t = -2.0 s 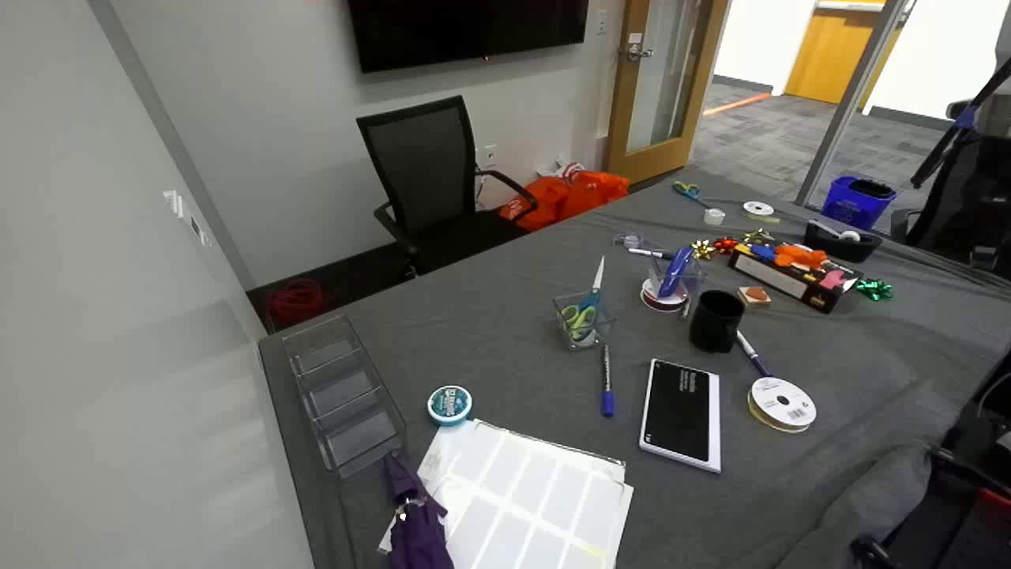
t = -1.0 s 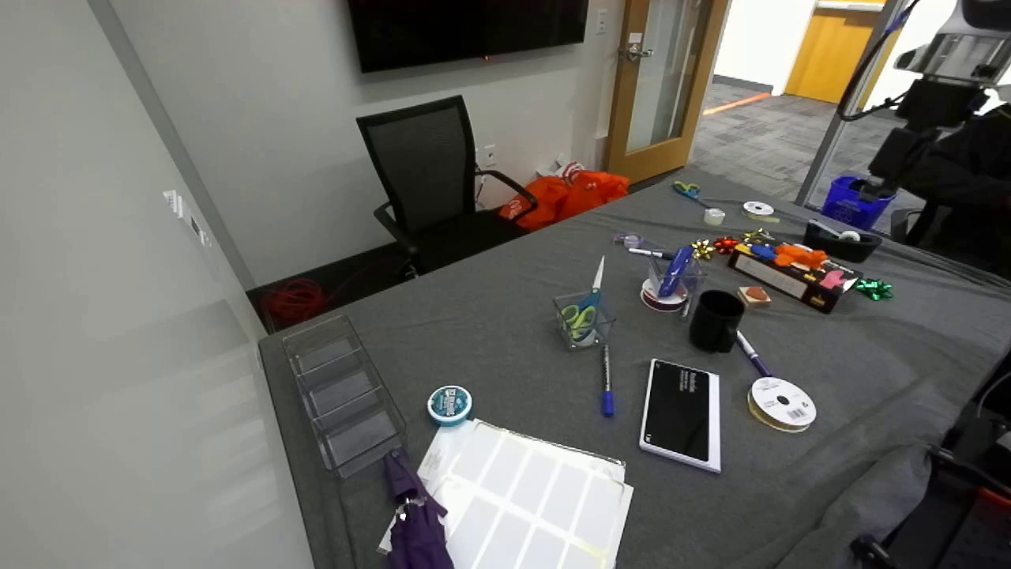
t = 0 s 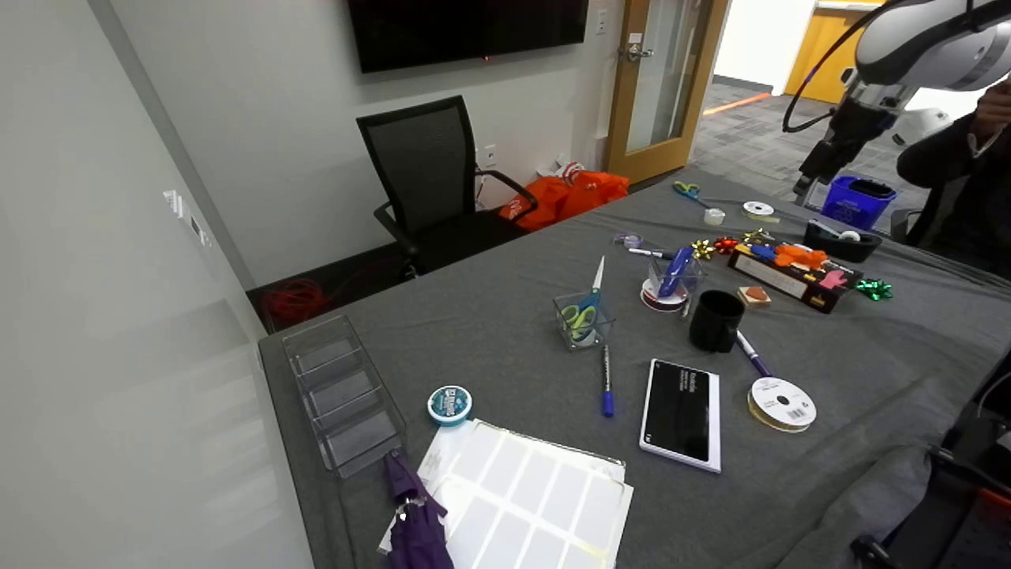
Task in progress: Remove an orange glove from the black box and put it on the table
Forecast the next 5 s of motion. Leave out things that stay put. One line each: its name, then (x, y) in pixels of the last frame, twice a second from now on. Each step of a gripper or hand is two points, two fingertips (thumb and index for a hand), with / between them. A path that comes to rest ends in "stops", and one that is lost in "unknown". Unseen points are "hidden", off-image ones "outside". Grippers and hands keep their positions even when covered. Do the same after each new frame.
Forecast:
orange glove: (799, 258) (799, 258) (799, 258) (799, 258) (799, 258) (799, 258) (799, 258) (801, 255) (807, 248) (797, 230) (804, 224)
black glove box: (791, 275) (791, 275) (791, 275) (791, 275) (791, 275) (791, 275) (791, 275) (793, 273) (796, 267) (786, 250) (791, 247)
small blue item: (763, 251) (763, 251) (763, 251) (763, 251) (763, 251) (763, 251) (763, 251) (765, 249) (771, 240) (767, 216) (787, 207)
human hand: (1005, 85)/(1009, 98) (999, 119)/(1007, 131) (993, 152)/(1005, 163) (994, 163)/(1006, 174) (995, 171)/(1007, 182) (998, 175)/(1008, 186) (1002, 167)/(1009, 178) (1005, 150)/(1009, 161) (1005, 115)/(1009, 126) (1003, 109)/(1009, 120) outside
gripper: (824, 181)/(802, 192) (825, 189)/(802, 200) (822, 213)/(800, 224) (812, 232)/(791, 245) (817, 230)/(797, 246) (818, 240)/(800, 255) (811, 252)/(803, 259) (809, 250)/(809, 251) (812, 240)/(812, 240) (801, 219)/(801, 220) (808, 212)/(807, 212)

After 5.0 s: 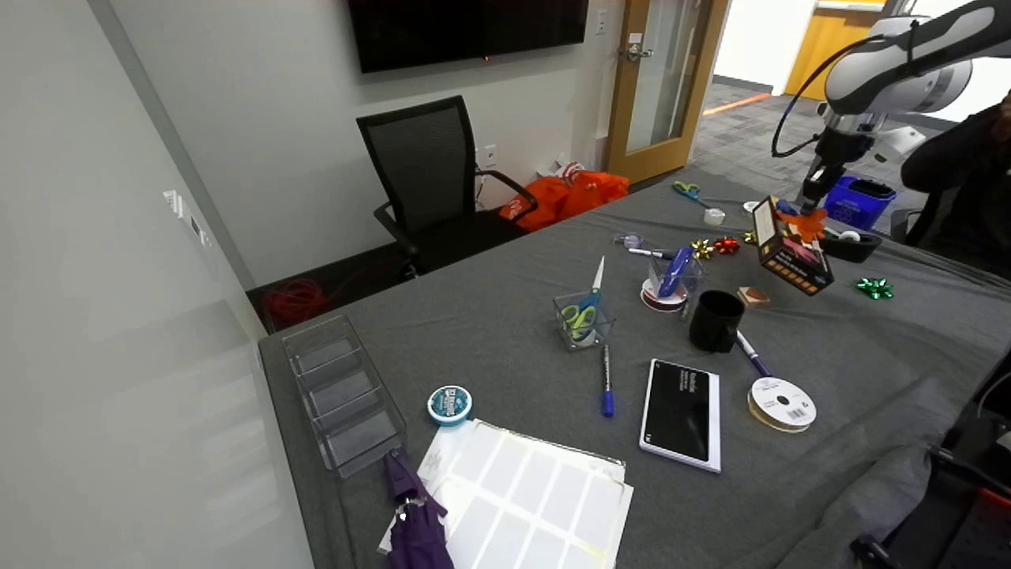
orange glove: (804, 224) (821, 217) (823, 221) (822, 229) (825, 230) (829, 230) stops
black glove box: (791, 247) (807, 241) (809, 245) (807, 251) (811, 253) (814, 255) (815, 256) (810, 255) (807, 256) (813, 264) (819, 274)
small blue item: (787, 207) (801, 202) (799, 206) (792, 213) (796, 214) (801, 216) (806, 216) (811, 213) (815, 213) (813, 222) (808, 234)
gripper: (808, 212)/(807, 212) (829, 200)/(828, 200) (836, 205)/(836, 206) (826, 215)/(825, 215) (831, 219)/(831, 220) (830, 219)/(830, 219) (840, 213)/(839, 214) (814, 234)/(814, 234) (851, 199)/(850, 199) (833, 210)/(832, 210) (845, 210)/(845, 210)

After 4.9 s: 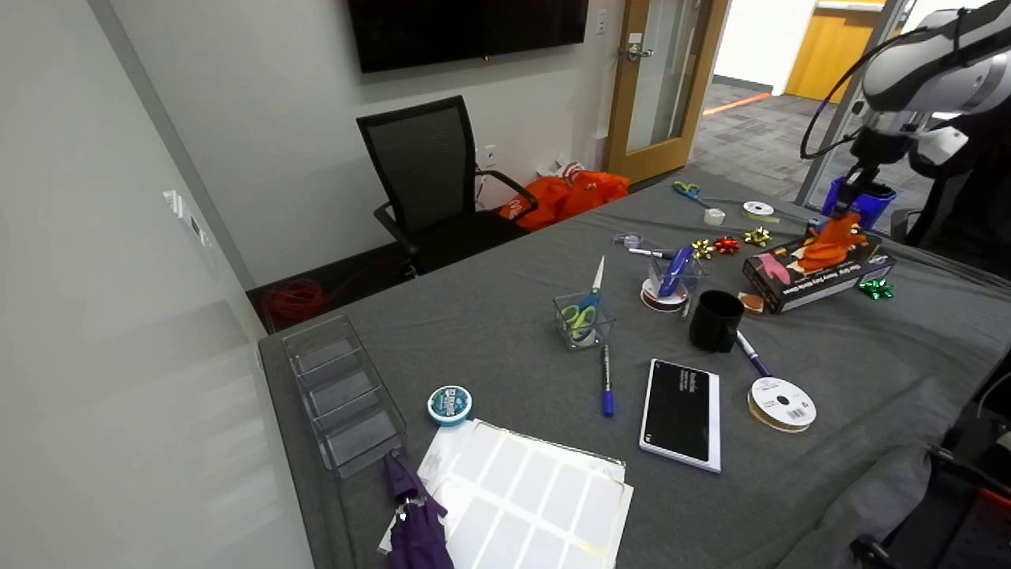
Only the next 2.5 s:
orange glove: (829, 243) (845, 203) (837, 210) (843, 261) (854, 300) (858, 319)
black glove box: (818, 270) (825, 294) stops
small blue item: (812, 231) (782, 256) stops
gripper: (839, 215)/(839, 215) (868, 180)/(868, 180) (856, 188)/(856, 188) (862, 241)/(862, 241) (873, 294)/(873, 294) (877, 310)/(877, 318)

